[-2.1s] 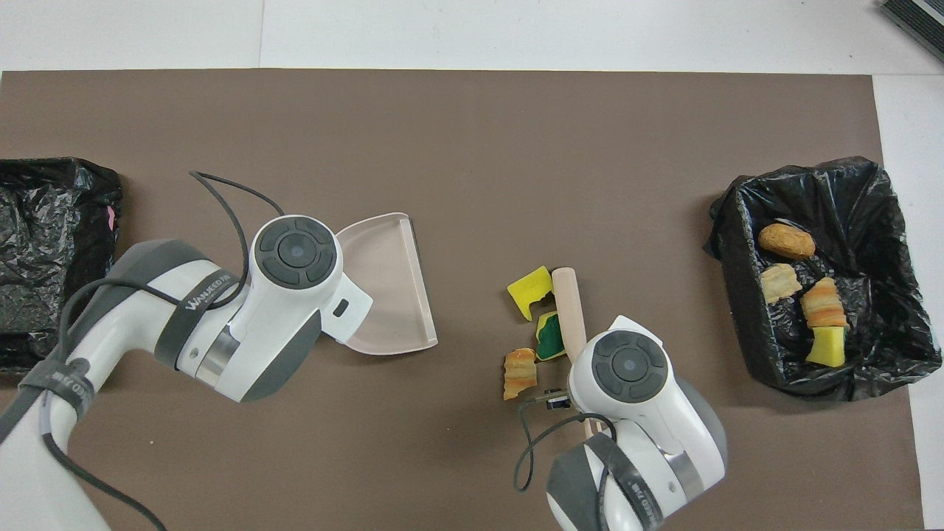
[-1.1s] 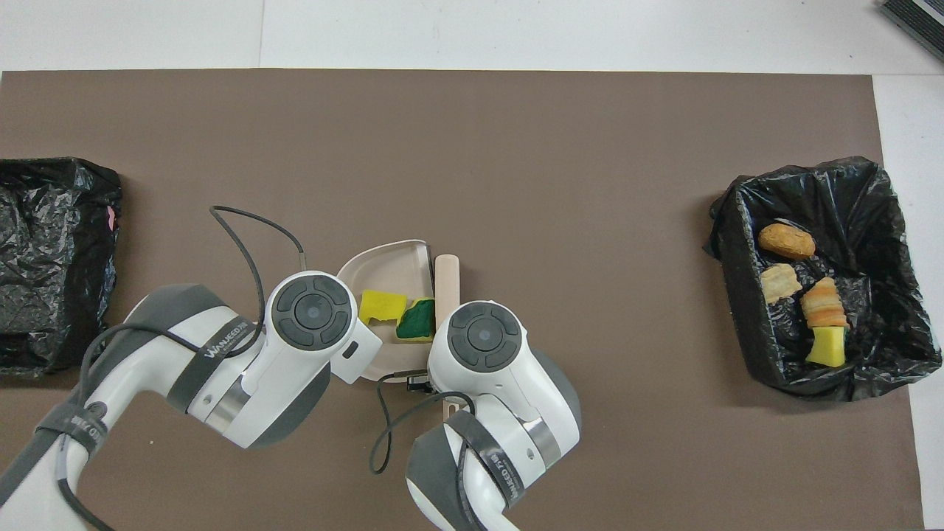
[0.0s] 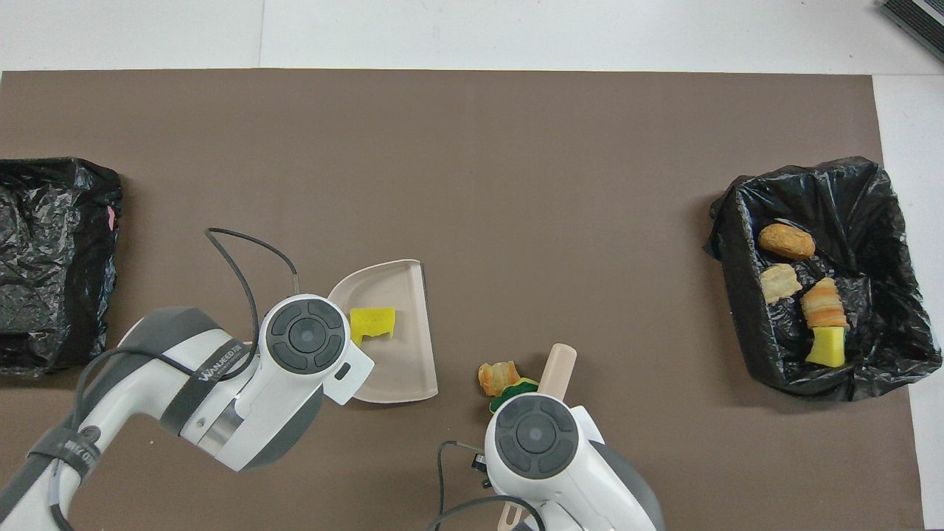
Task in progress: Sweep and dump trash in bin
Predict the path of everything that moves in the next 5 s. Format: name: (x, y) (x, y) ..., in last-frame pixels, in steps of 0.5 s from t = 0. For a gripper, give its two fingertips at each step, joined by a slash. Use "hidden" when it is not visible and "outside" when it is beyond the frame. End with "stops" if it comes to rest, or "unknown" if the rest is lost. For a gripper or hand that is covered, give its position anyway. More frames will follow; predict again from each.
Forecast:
beige dustpan: (366, 336) (366, 338) (365, 337) (362, 328) (354, 322) (351, 322) (351, 322) (351, 321) (351, 321) (349, 319) (325, 310)
beige hand brush: (534, 423) (513, 392) (451, 394) (426, 403) (464, 387) (438, 388) (412, 387) (413, 394) (397, 435) (386, 468) (388, 477)
yellow sponge piece: (372, 323) (372, 324) (371, 324) (369, 318) (361, 311) (360, 311) (360, 311) (359, 310) (357, 304) (353, 298) (330, 290)
green and yellow sponge: (515, 395) (497, 370) (422, 370) (390, 370) (430, 358) (410, 361) (384, 359) (388, 354) (371, 358) (357, 360) (334, 352)
striped croissant piece: (499, 378) (472, 370) (401, 371) (370, 360) (368, 357) (366, 357) (360, 358) (360, 355) (354, 341) (347, 329) (324, 321)
robot's left gripper: (300, 354)/(298, 336) (299, 356)/(297, 337) (299, 355)/(298, 336) (293, 342)/(292, 323) (287, 338)/(285, 320) (287, 339)/(285, 320) (286, 339)/(285, 321) (286, 339)/(285, 321) (286, 339)/(284, 321) (285, 340)/(283, 321) (270, 338)/(268, 320)
robot's right gripper: (528, 485)/(512, 478) (498, 443)/(485, 436) (443, 453)/(428, 452) (431, 462)/(415, 461) (469, 445)/(453, 444) (440, 451)/(423, 452) (428, 443)/(411, 444) (412, 449)/(396, 449) (388, 504)/(371, 504) outside outside

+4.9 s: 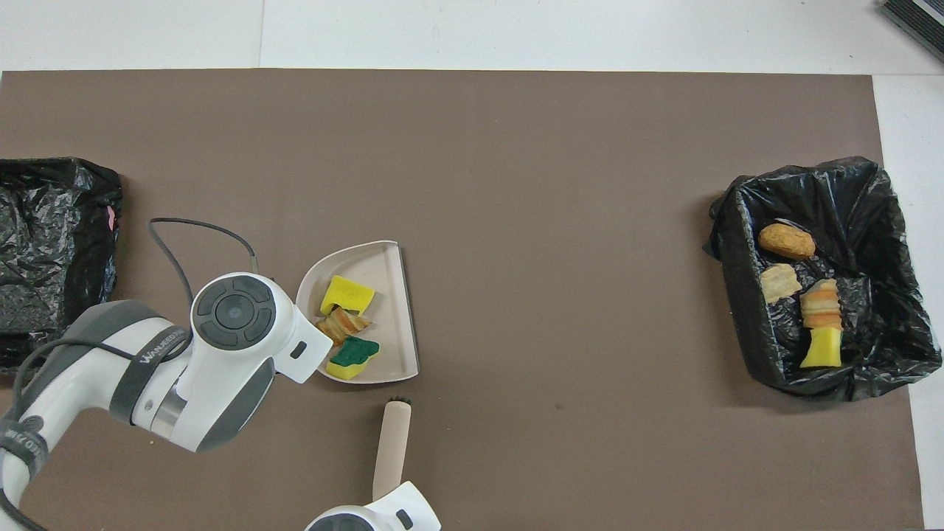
beige dustpan: (342, 316) (270, 294) (105, 282) (1, 305) (0, 276) hidden hidden hidden (0, 254) (76, 239) (228, 222)
yellow sponge piece: (347, 295) (276, 273) (114, 255) hidden hidden hidden hidden hidden hidden hidden hidden
green and yellow sponge: (351, 357) (282, 338) (115, 332) hidden hidden hidden hidden hidden hidden hidden hidden
striped croissant piece: (341, 326) (270, 307) (109, 295) hidden hidden hidden hidden hidden hidden hidden hidden
robot's left gripper: (277, 337)/(274, 319) (201, 320)/(198, 301) (10, 306)/(8, 283) outside outside outside outside outside outside outside (174, 264)/(162, 246)
robot's right gripper: outside outside outside outside (432, 498)/(371, 500) (504, 357)/(441, 355) (617, 268)/(555, 283) (695, 230)/(626, 246) (788, 218)/(715, 223) (885, 215)/(808, 214) (930, 252)/(848, 247)

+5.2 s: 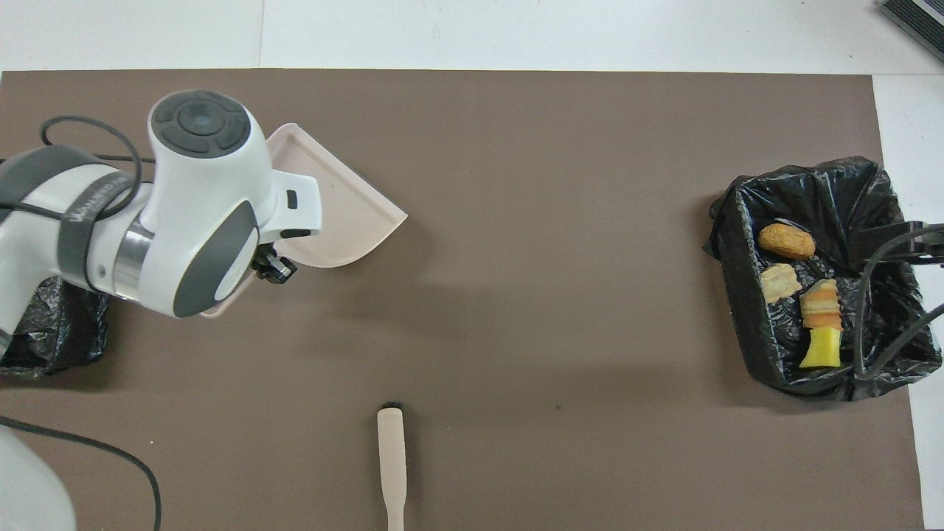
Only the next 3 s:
beige dustpan: (304, 218) (361, 221) (392, 228) (391, 240) (392, 248) stops
robot's left gripper: (255, 270)/(239, 256) (371, 281)/(351, 279) (395, 276)/(376, 276) (395, 296)/(377, 295) (413, 289)/(371, 289) (323, 243)/(256, 249) (142, 247)/(57, 249)
robot's right gripper: (940, 258)/(856, 253) (929, 258)/(845, 256) (927, 258)/(843, 256) (927, 258)/(843, 256) (925, 271)/(842, 268) stops

